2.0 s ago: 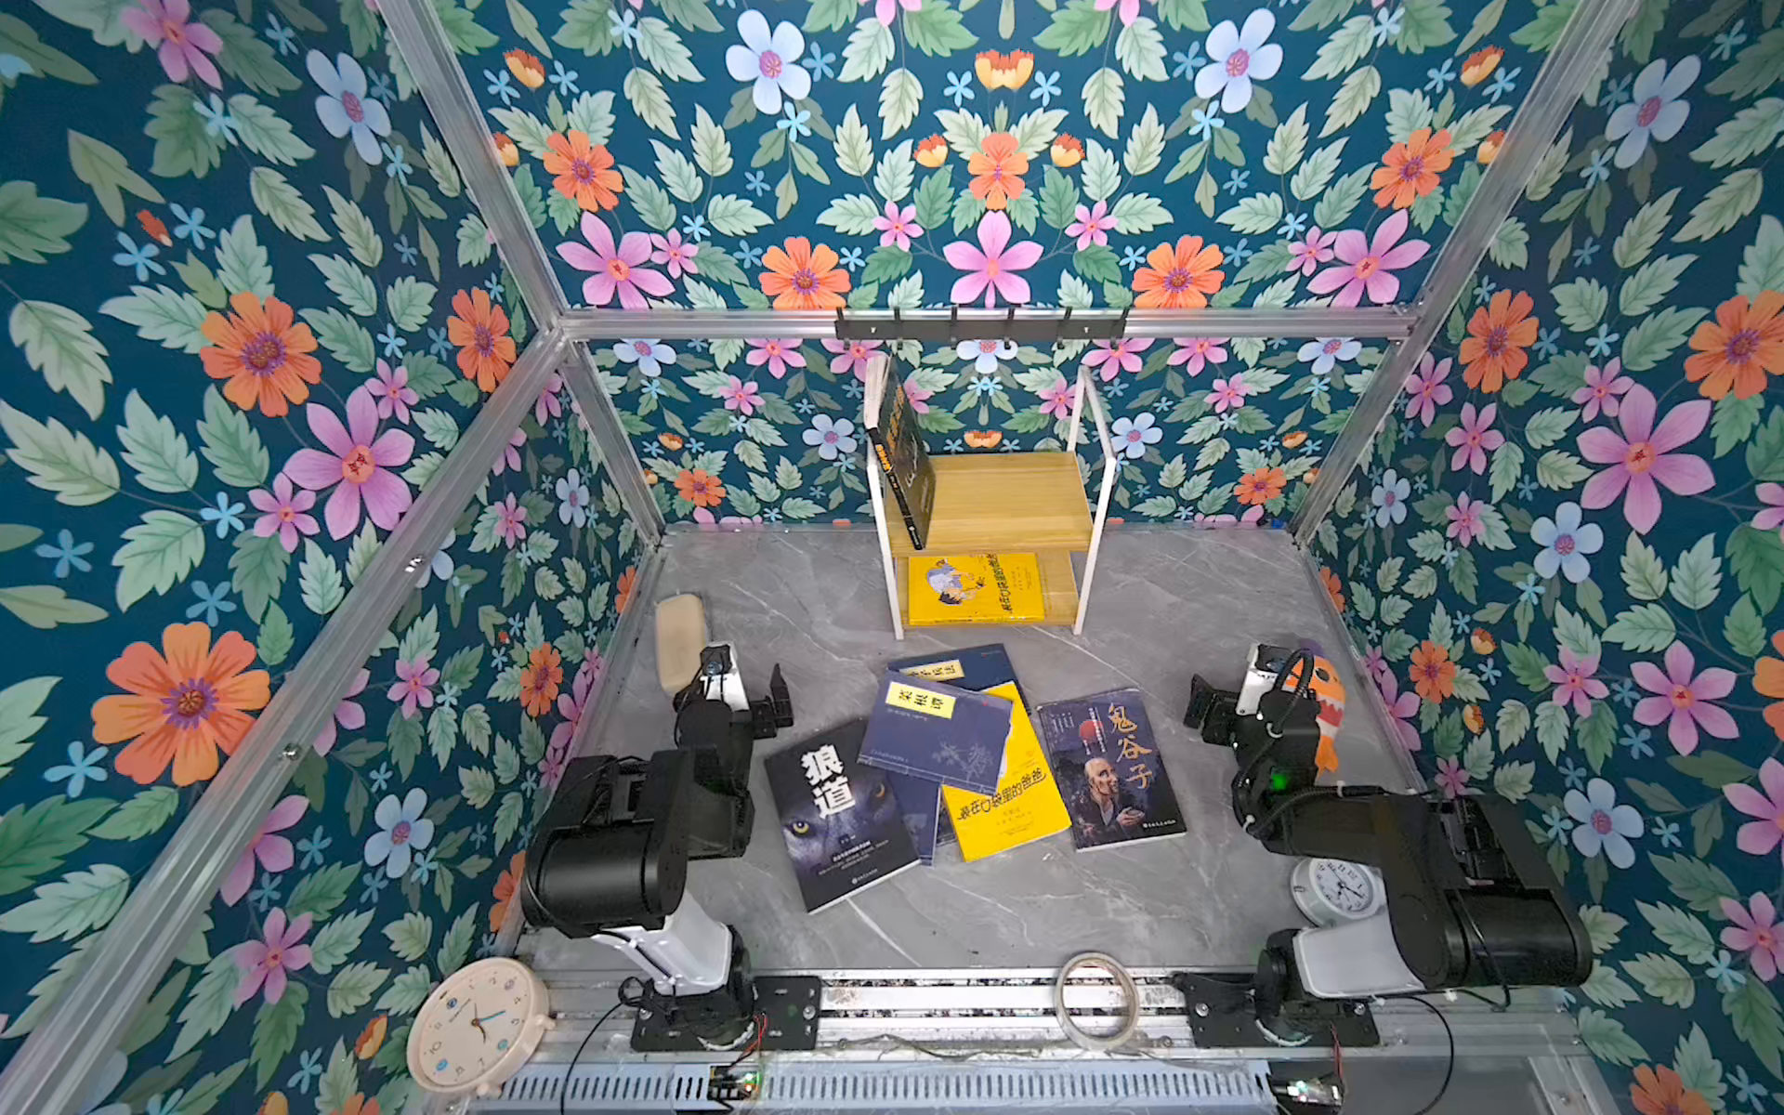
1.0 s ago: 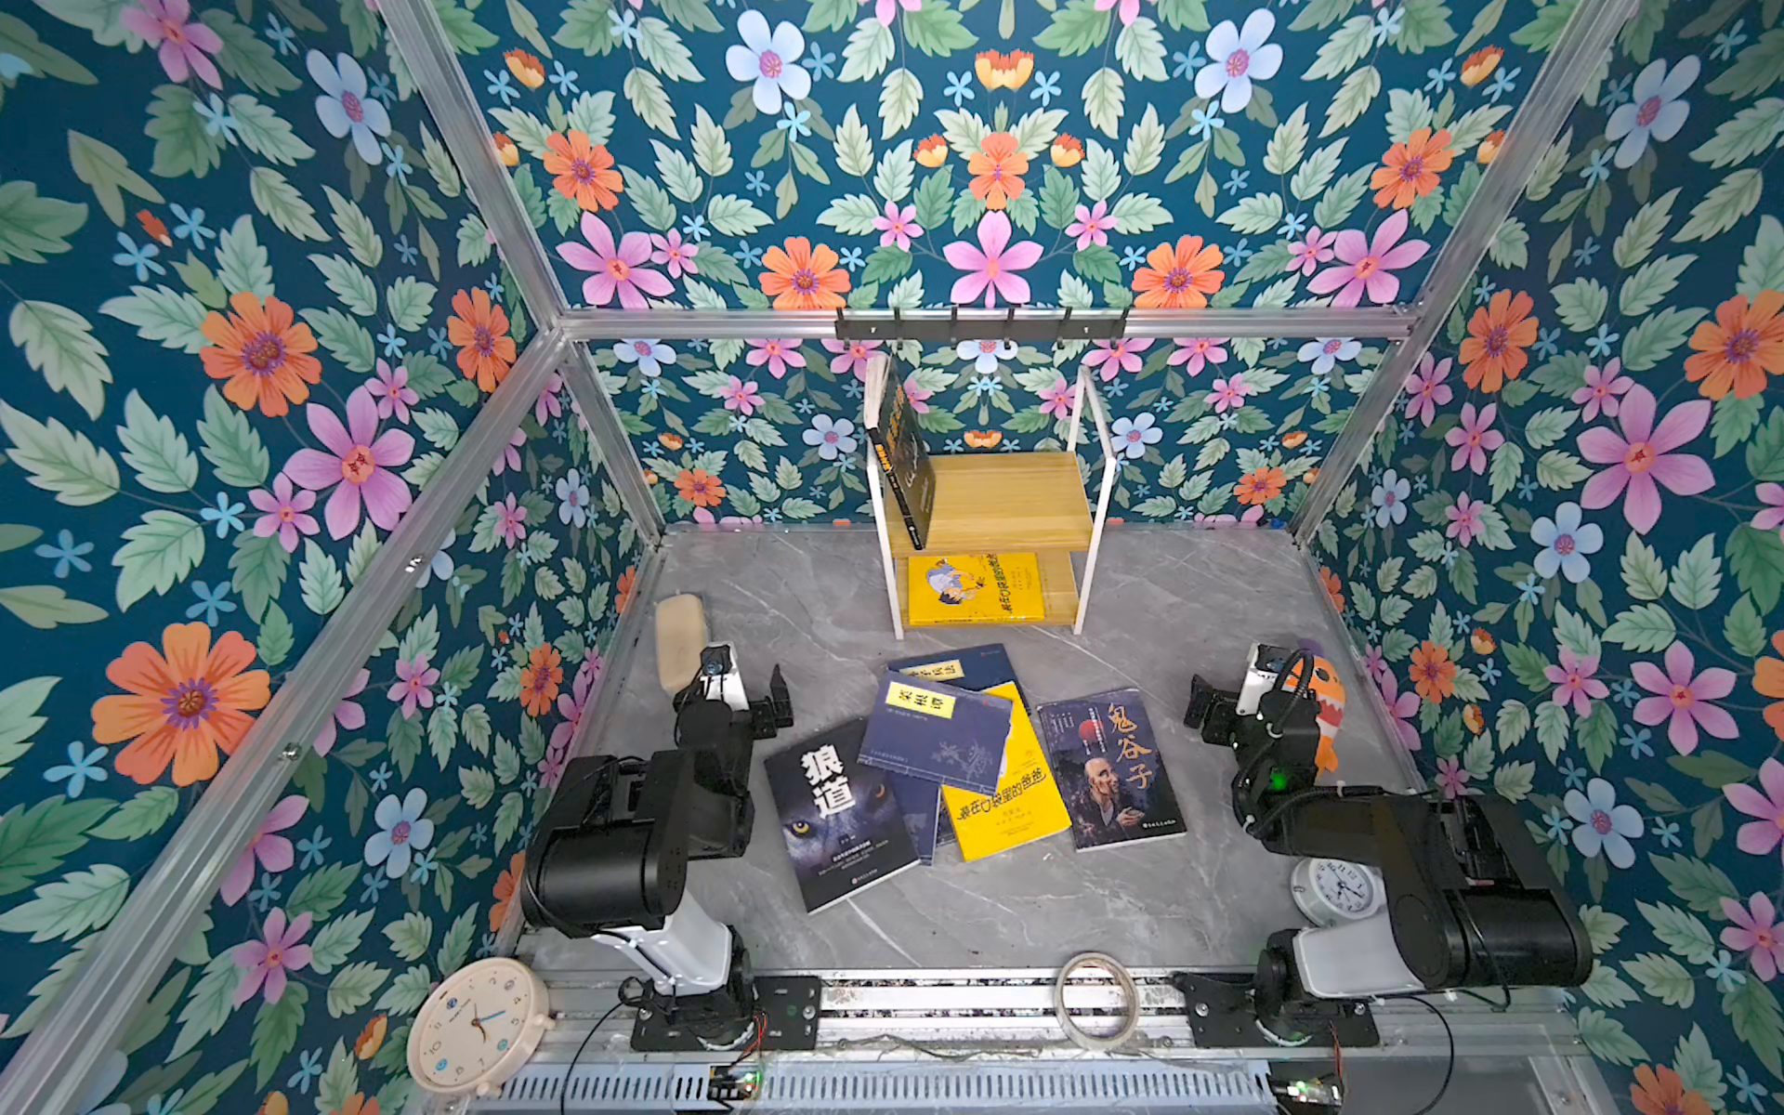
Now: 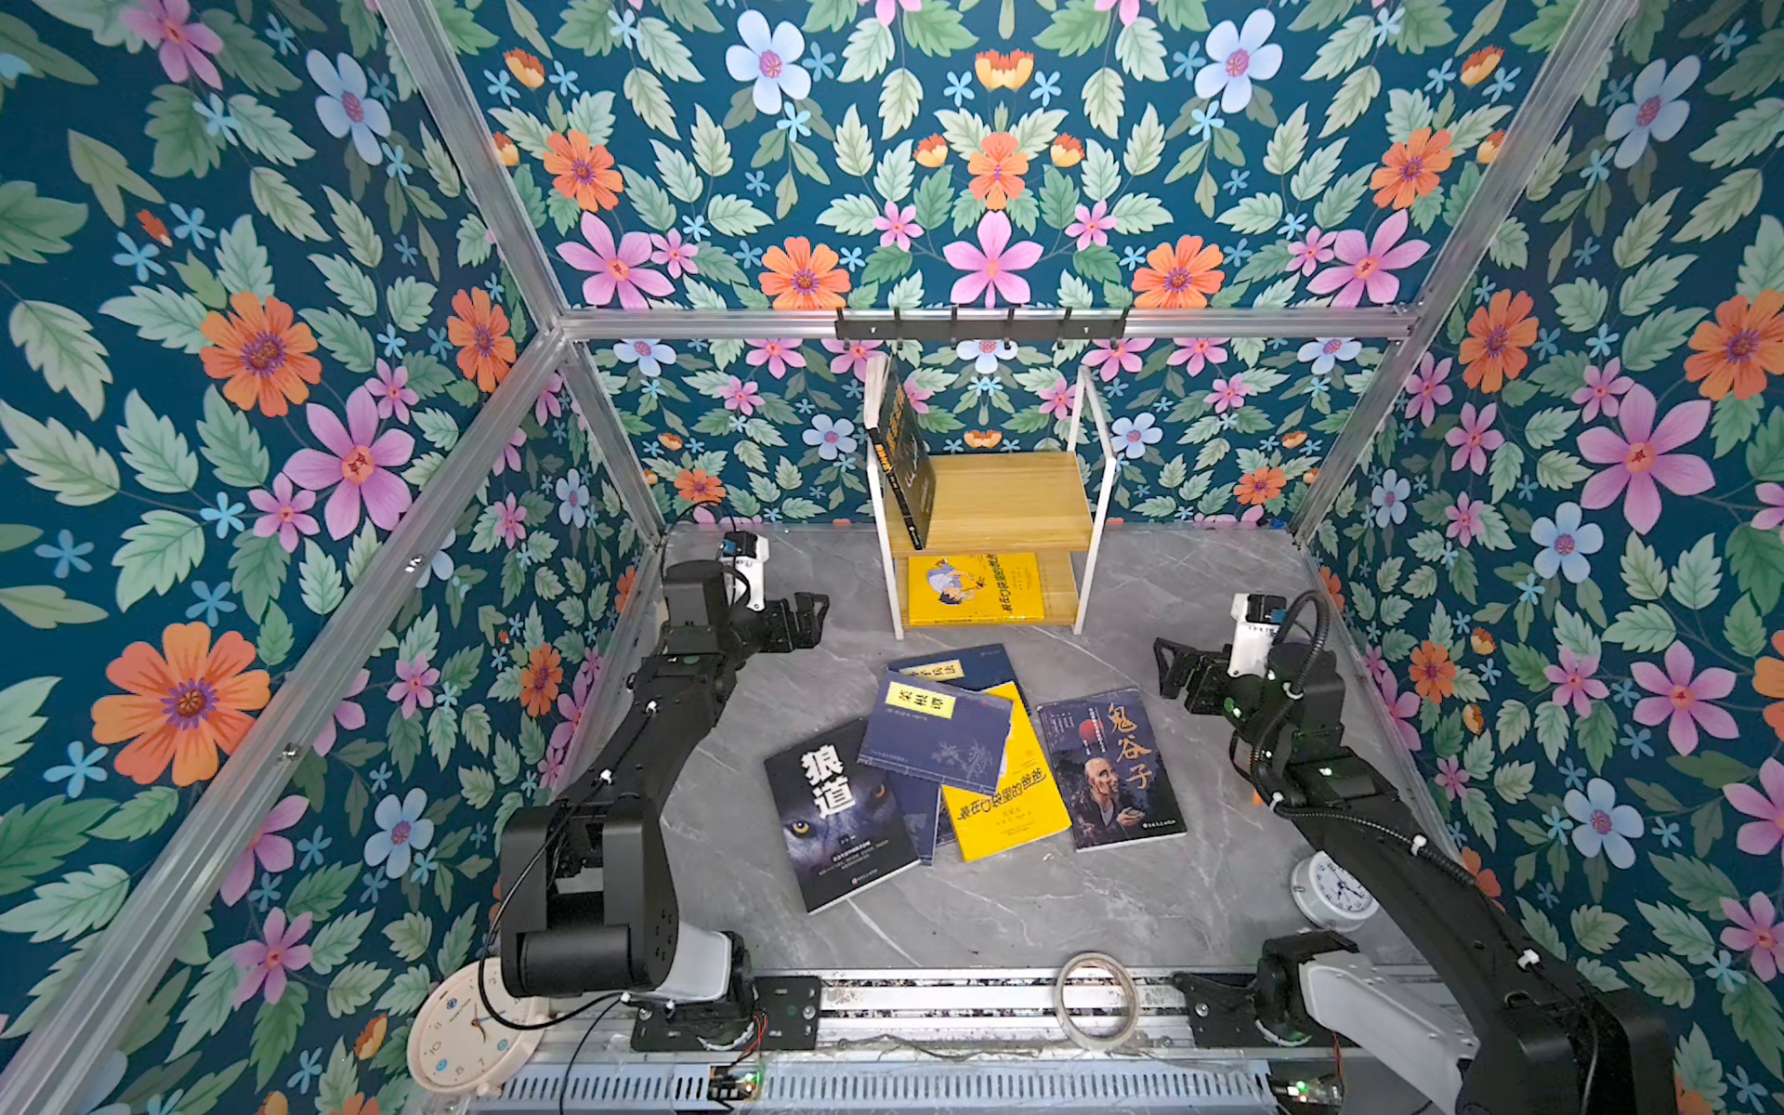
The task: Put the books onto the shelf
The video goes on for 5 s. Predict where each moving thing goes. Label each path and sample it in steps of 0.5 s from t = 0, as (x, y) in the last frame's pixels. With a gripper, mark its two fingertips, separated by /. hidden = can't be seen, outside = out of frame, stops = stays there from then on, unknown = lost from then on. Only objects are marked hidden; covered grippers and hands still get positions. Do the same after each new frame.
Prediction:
blue book with yellow label: (937, 733) (937, 733) (937, 733) (937, 733) (937, 733) (937, 729) (937, 719) (930, 706) (929, 699) (929, 697) (929, 680)
robot's left gripper: (764, 602)/(823, 601) (823, 653)/(871, 650) (864, 674)/(909, 680) (876, 685)/(917, 684) (886, 690)/(915, 688) (904, 681)/(904, 681) (897, 674)/(900, 673) (892, 661)/(895, 660) (894, 655)/(897, 654) (891, 650)/(900, 648) (829, 626)/(859, 617)
robot's right gripper: (1159, 642)/(1220, 649) (1088, 681)/(1136, 692) (1055, 715)/(1056, 715) (995, 725)/(996, 726) (986, 745)/(986, 745) (987, 745)/(987, 745) (973, 726)/(995, 725) (911, 773)/(949, 728) (909, 753)/(948, 700) (925, 714)/(929, 709) (946, 709)/(948, 706)

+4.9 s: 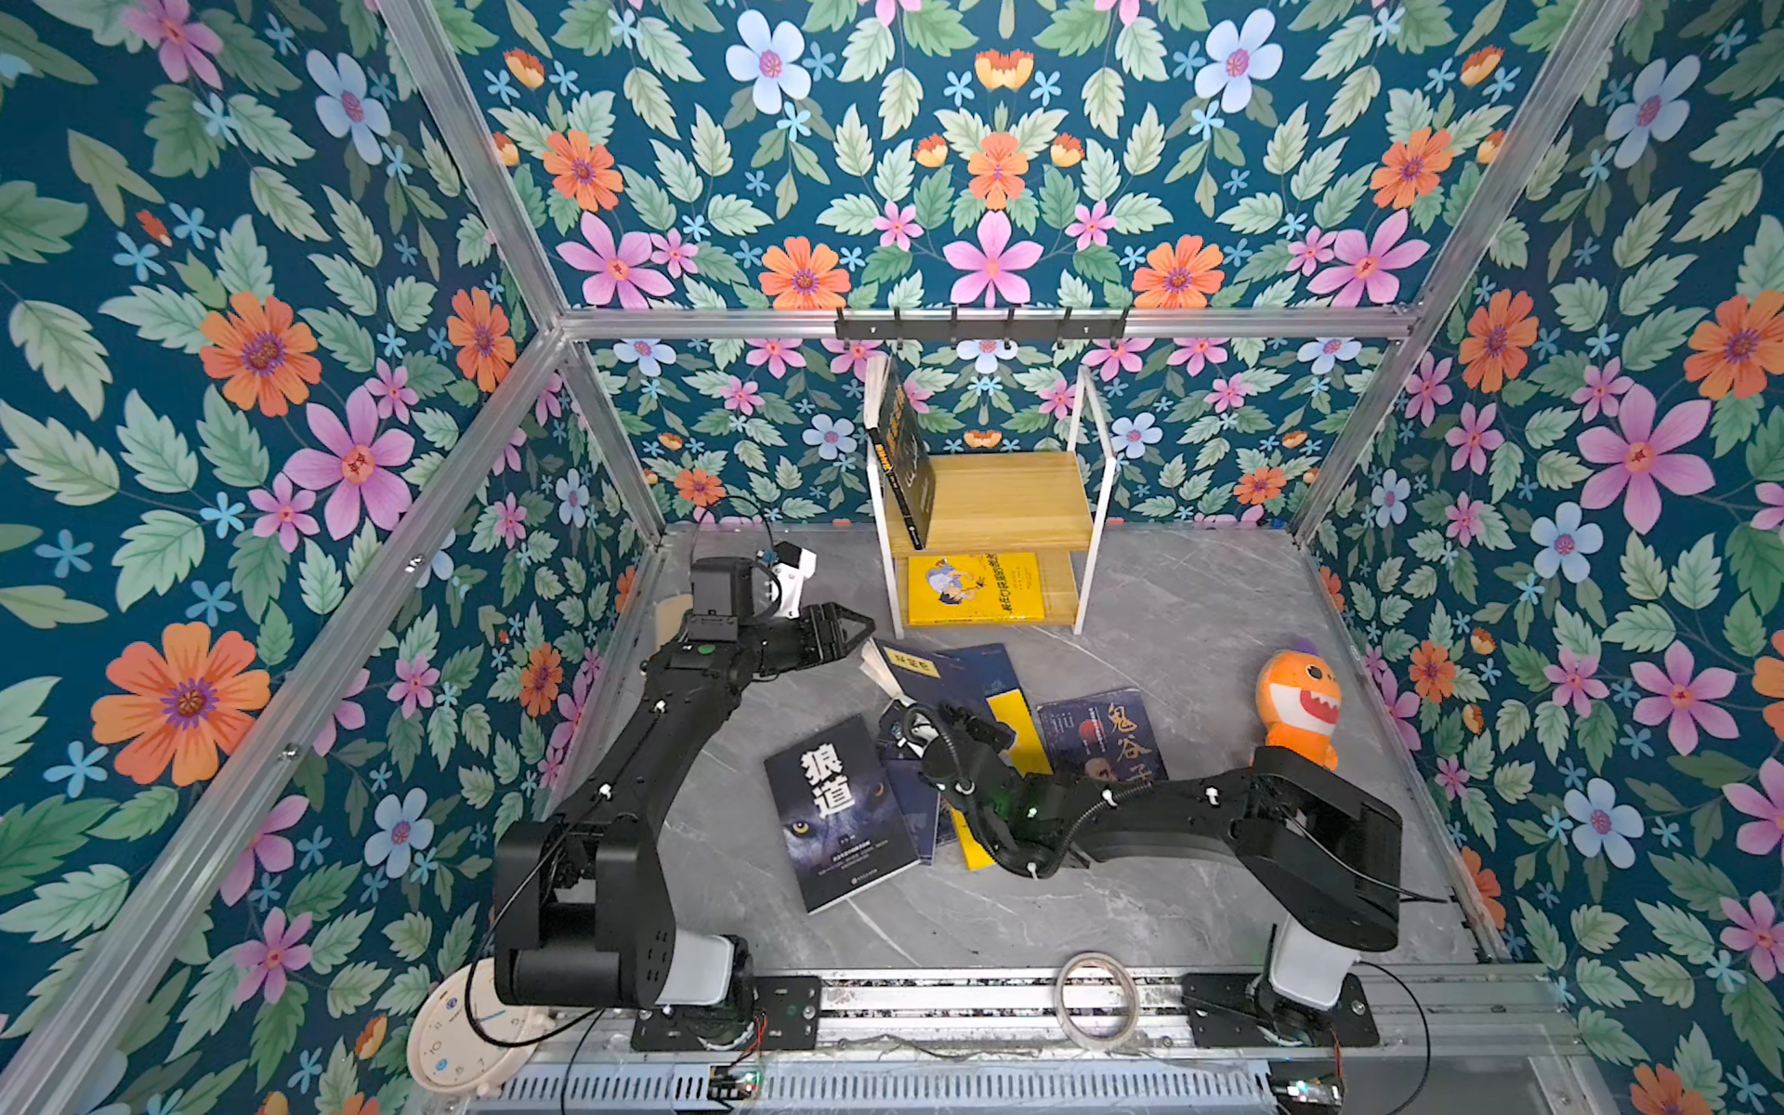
blue book with yellow label: (920, 697) (967, 615) (1015, 532) (967, 455) (923, 429) (907, 437) (909, 445) (911, 453) (914, 463) stops
robot's left gripper: (847, 633)/(873, 625) (780, 605)/(832, 601) (750, 651)/(809, 645) stops
robot's right gripper: (942, 710)/(944, 707) (980, 671)/(983, 669) (1029, 567)/(1033, 565) (980, 469)/(984, 467) (937, 431)/(941, 430) (932, 435)/(936, 433) (930, 432)/(934, 431) (922, 469)/(926, 467) (910, 494)/(920, 486) (903, 510)/(928, 491) (936, 553)/(986, 518)

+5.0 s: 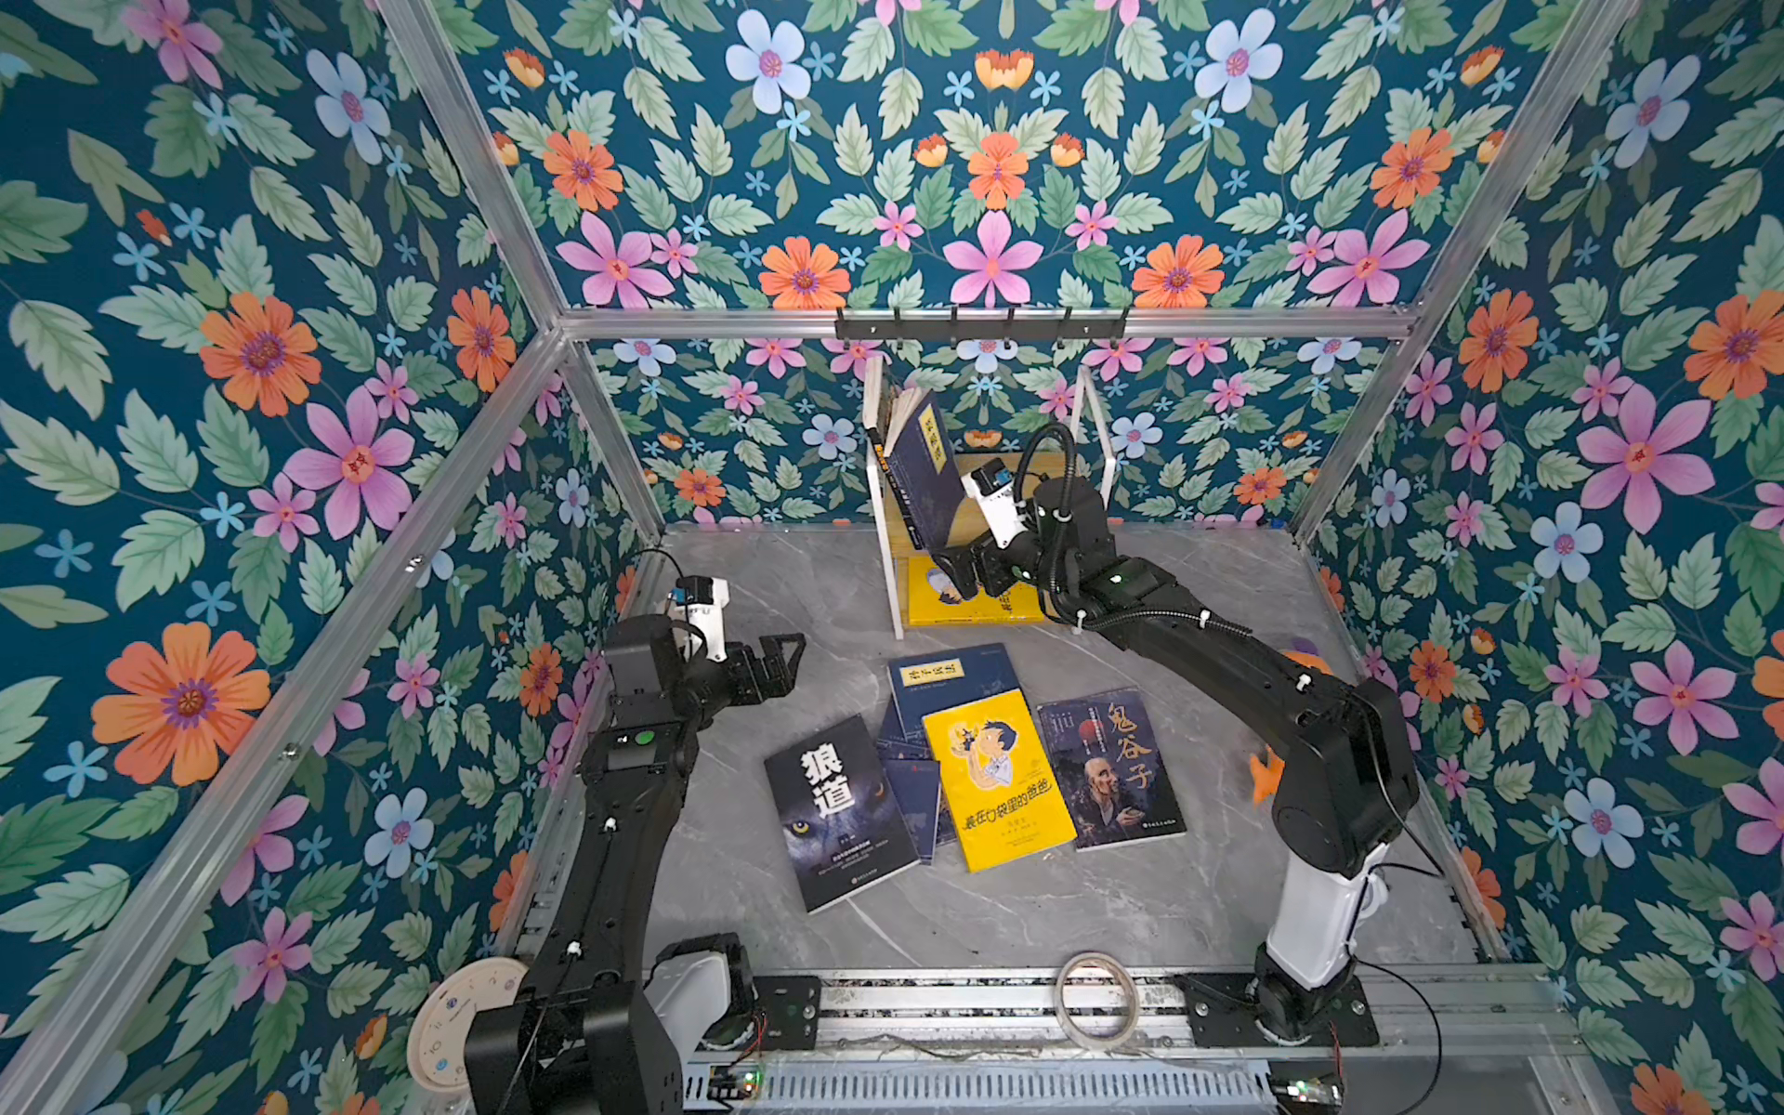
robot's right gripper: (936, 553)/(986, 518) (924, 557)/(962, 522) (924, 541)/(955, 510) (913, 536)/(936, 506) (916, 535)/(935, 508) (924, 533)/(942, 508) (926, 531)/(947, 506) (933, 515)/(960, 484) (934, 496)/(963, 462) (929, 488)/(958, 454) (915, 486)/(945, 449)

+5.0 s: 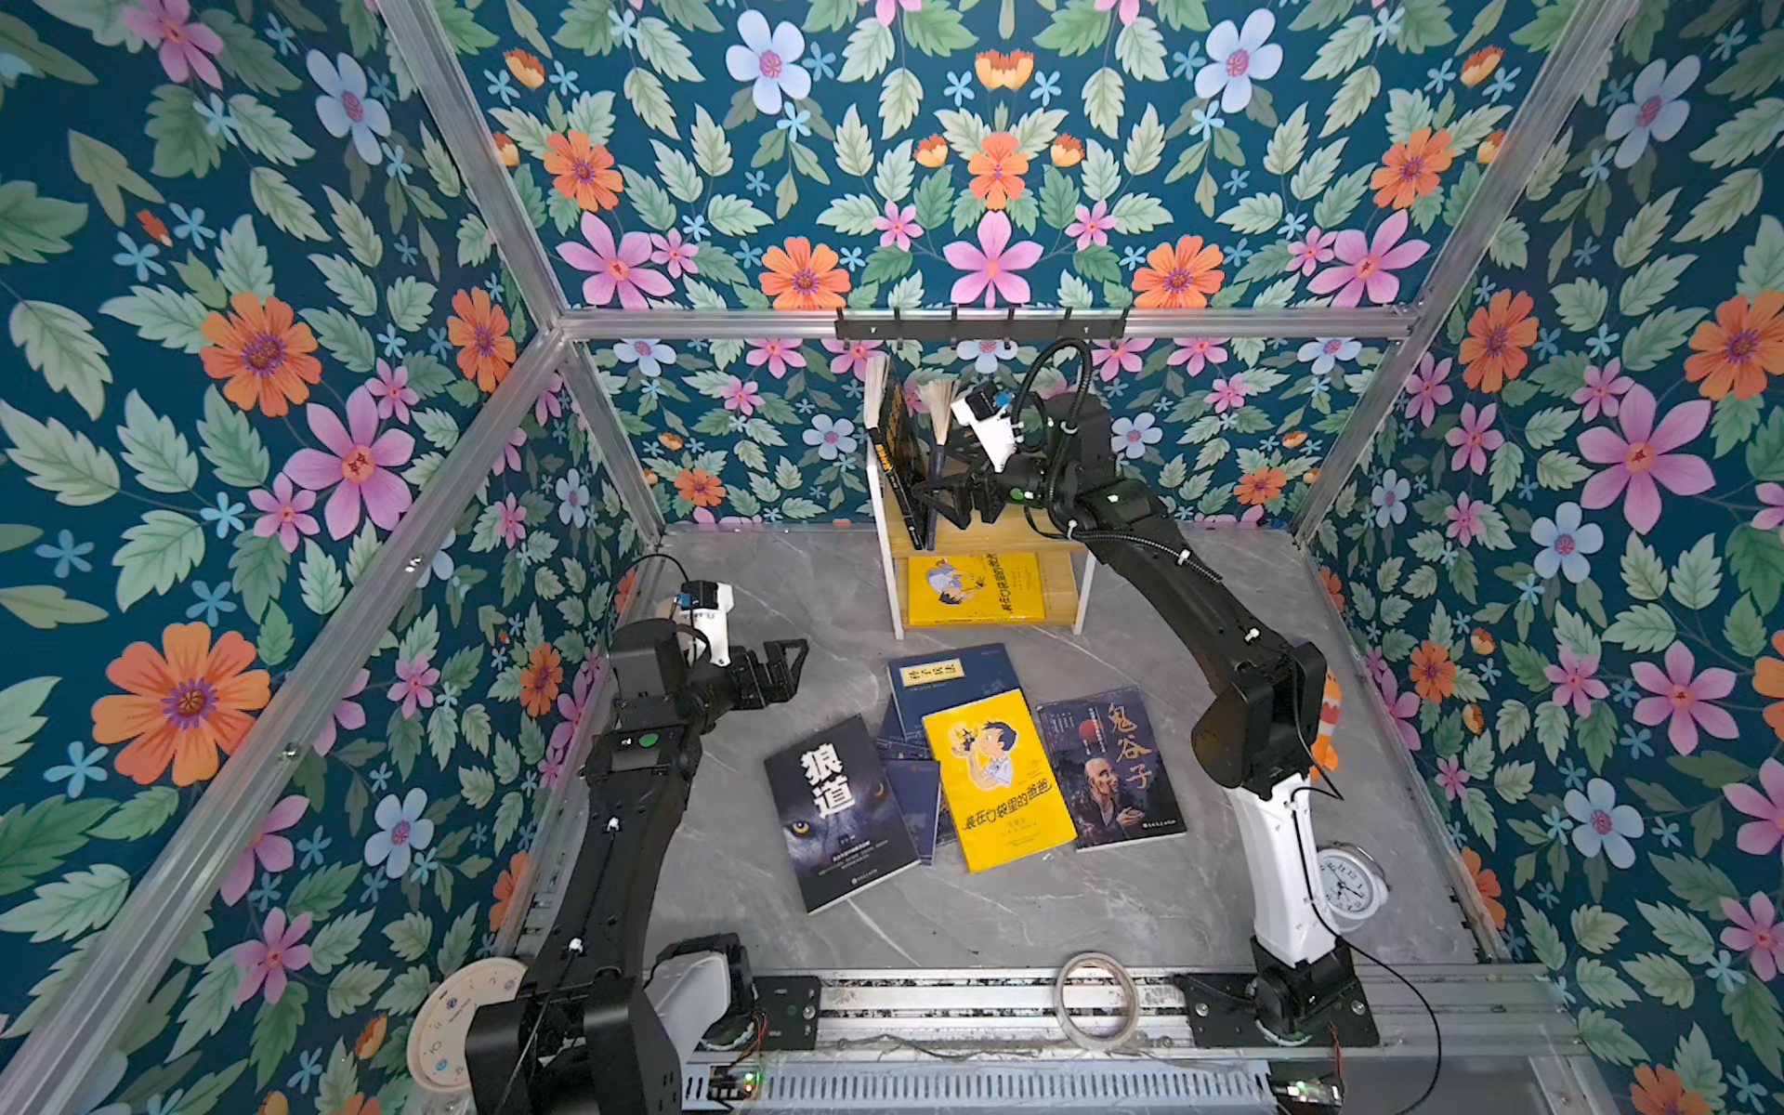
robot's left gripper: (745, 650)/(804, 644) (744, 650)/(803, 645) (743, 652)/(801, 646) (743, 653)/(801, 646) (743, 653)/(801, 646) (743, 654)/(801, 646) (743, 653)/(801, 646) (744, 674)/(801, 658) (761, 727)/(807, 698) (764, 772)/(809, 737) (779, 761)/(815, 728)
robot's right gripper: (915, 486)/(945, 449) (907, 481)/(936, 441) (892, 489)/(915, 454) (899, 486)/(918, 457) (893, 493)/(911, 466) (915, 483)/(934, 457) (916, 500)/(937, 474) (942, 580)/(975, 553) (959, 708)/(1000, 694) (947, 757)/(985, 752) (876, 781)/(901, 775)

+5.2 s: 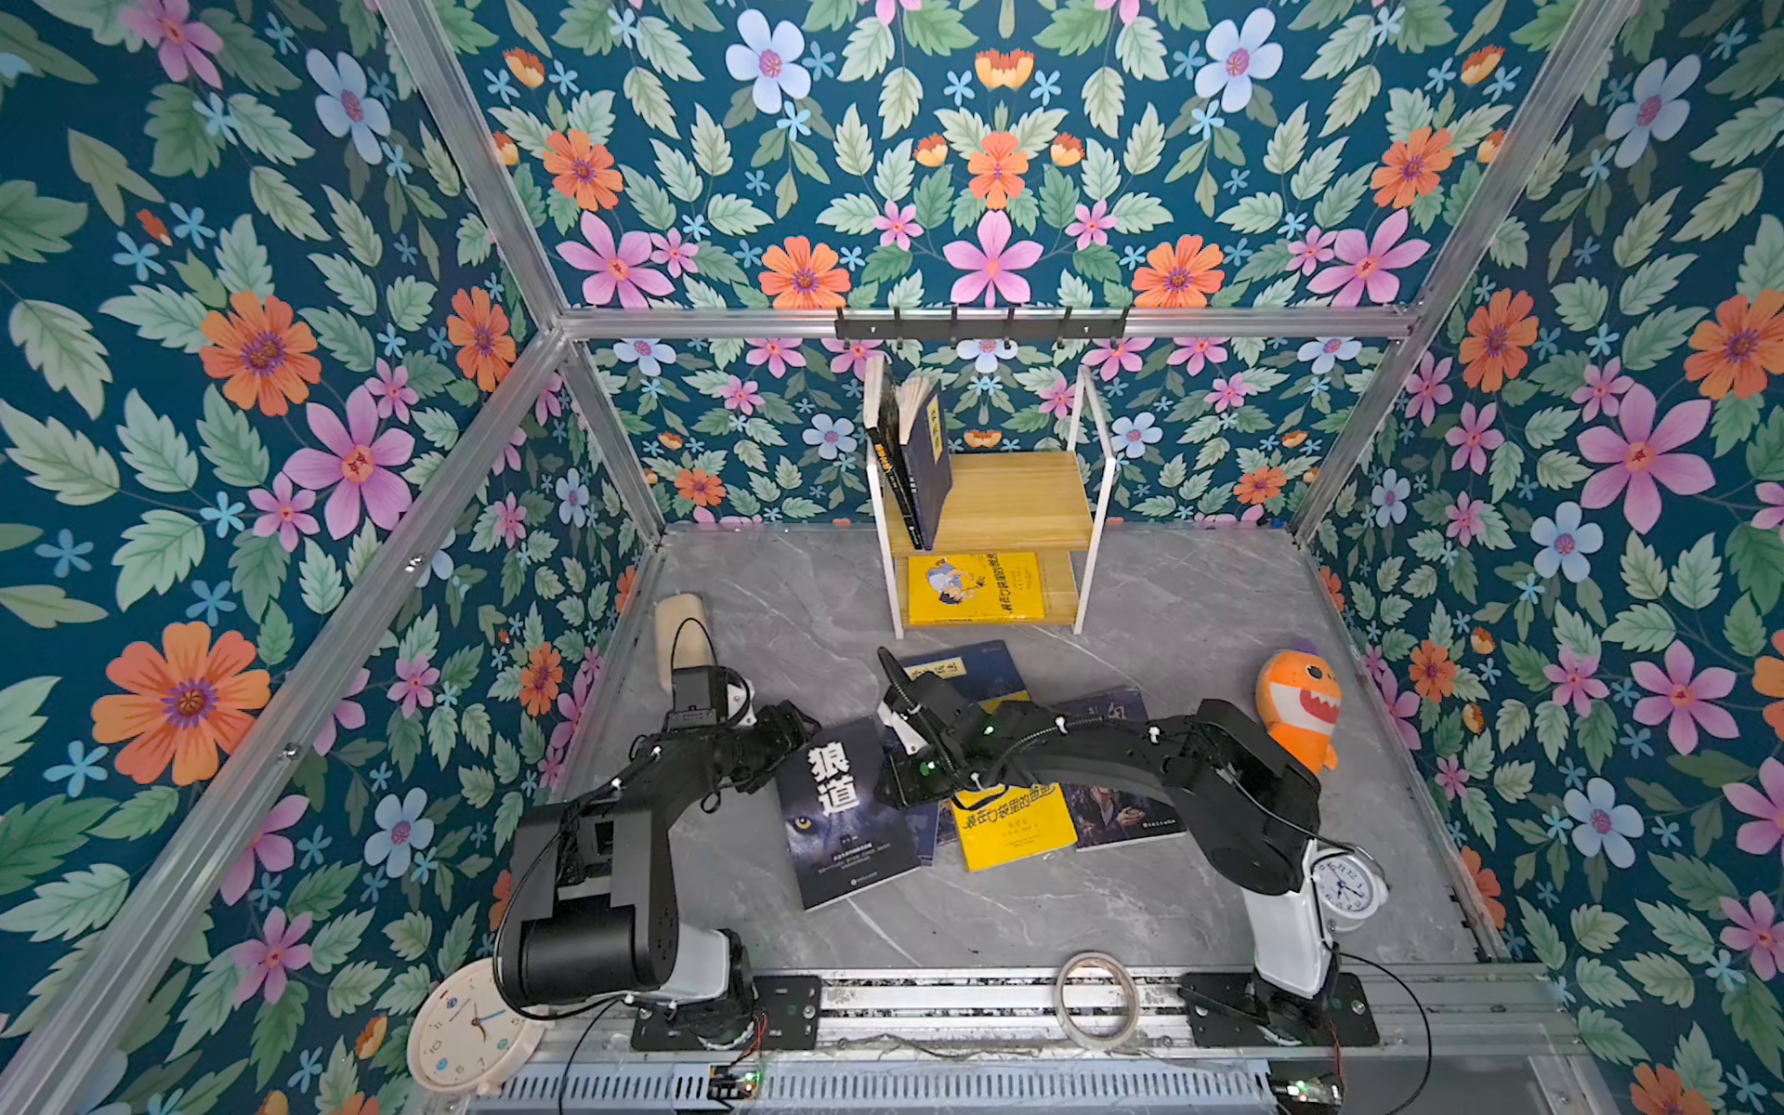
dark wolf-cover book: (842, 814) (831, 794) (831, 745) (836, 685) (846, 619) (856, 574) (865, 588) (873, 602) (903, 663) (931, 726) (938, 741)
robot's left gripper: (786, 759)/(820, 728) (802, 719)/(817, 707) (810, 673)/(816, 669) (812, 565)/(818, 564) (816, 493)/(820, 494) (809, 463)/(811, 465) (809, 462)/(811, 465) (789, 436)/(813, 455) (789, 468)/(830, 496) (838, 552)/(873, 600) (897, 655)/(918, 713)
robot's right gripper: (878, 795)/(898, 791) (866, 793)/(883, 790) (889, 750)/(918, 748) (935, 665)/(974, 658) (927, 636)/(961, 614) (903, 598)/(923, 570) (886, 576)/(887, 568) (911, 603)/(911, 600) (941, 679)/(942, 675) (969, 730)/(970, 726) (982, 742)/(983, 737)

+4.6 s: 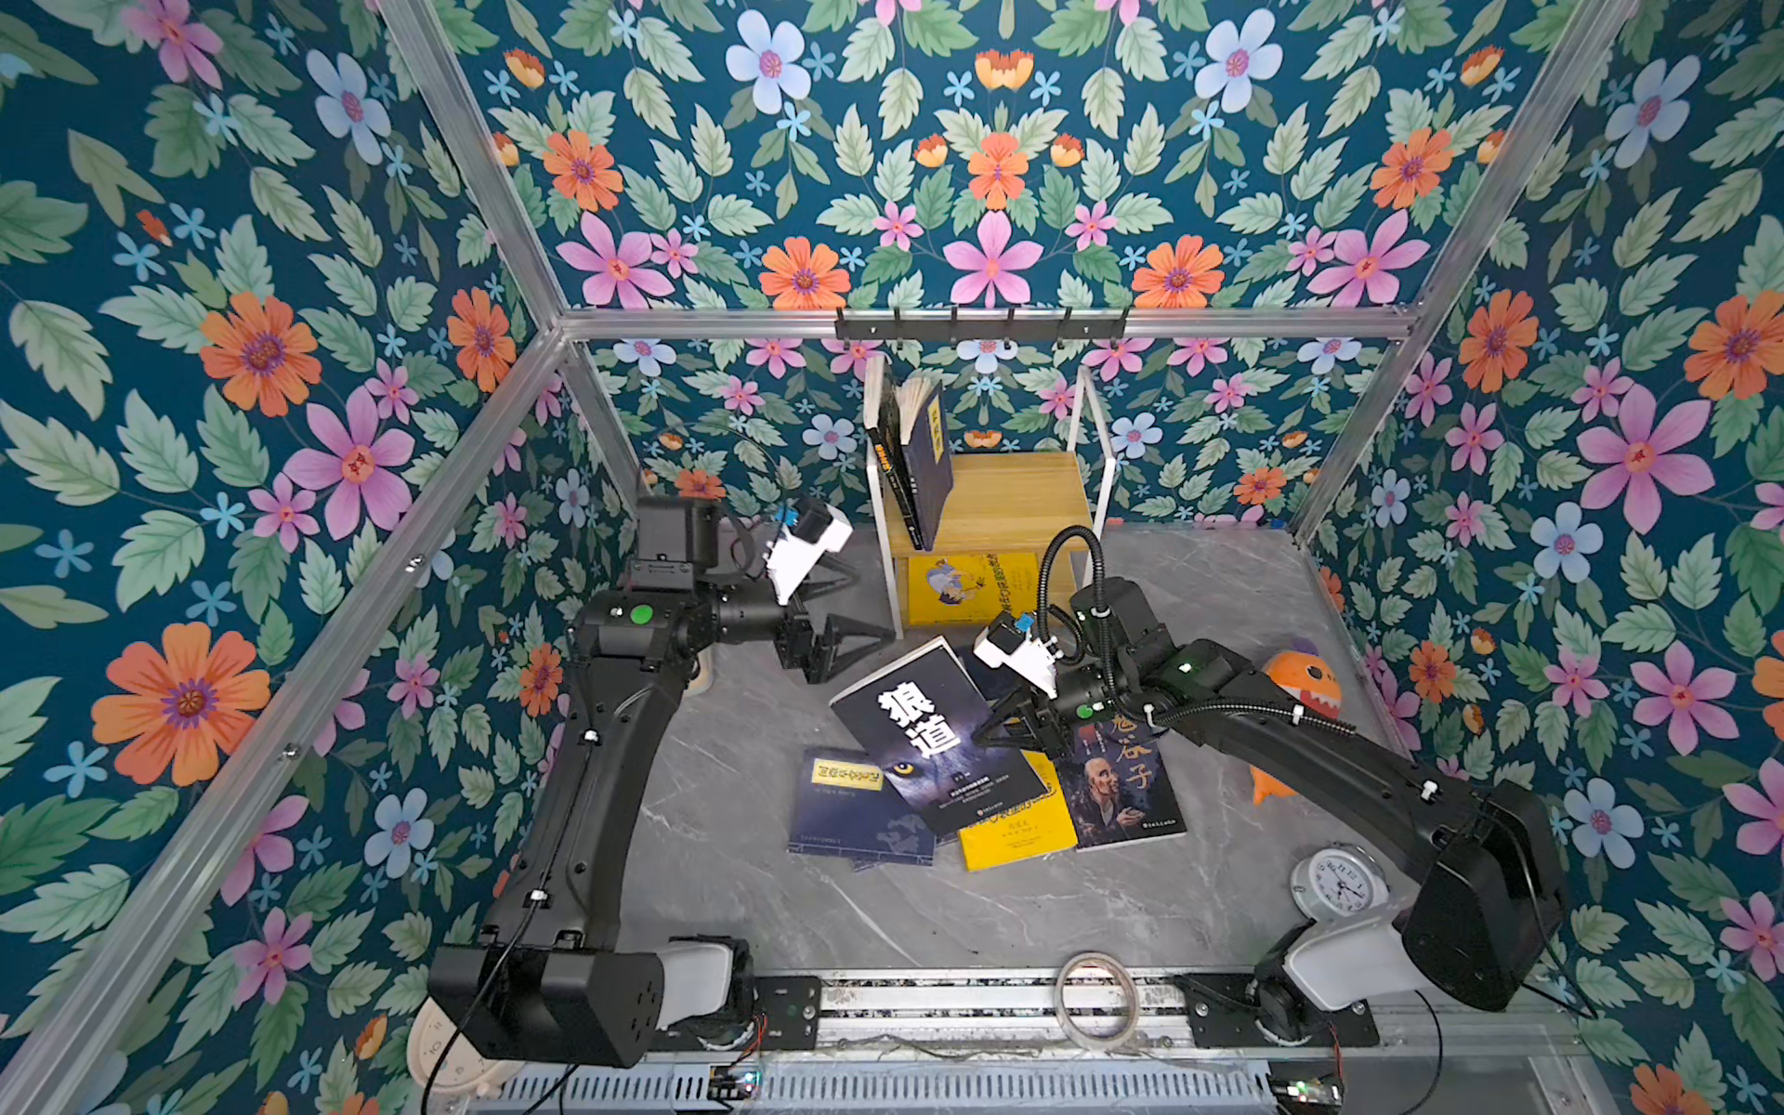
dark wolf-cover book: (937, 739) (938, 742) (938, 744) (933, 743) (925, 735) (916, 716) (912, 698) (909, 689) (910, 684) (911, 679) (944, 670)
robot's left gripper: (864, 578)/(894, 635) (901, 664)/(921, 721) (927, 702)/(929, 708) (925, 706)/(928, 712) (913, 702)/(917, 707) (890, 678)/(894, 678) (879, 663)/(883, 659) (884, 666)/(886, 660) (891, 662)/(893, 656) (892, 663)/(894, 656) (861, 662)/(872, 630)
robot's right gripper: (973, 735)/(974, 731) (982, 742)/(983, 737) (972, 743)/(973, 738) (979, 752)/(986, 726) (1021, 731)/(1046, 684) (1057, 707)/(1099, 657) (1026, 732)/(1065, 676) (973, 754)/(1002, 692) (935, 753)/(958, 697) (942, 712)/(943, 709) (975, 693)/(977, 688)

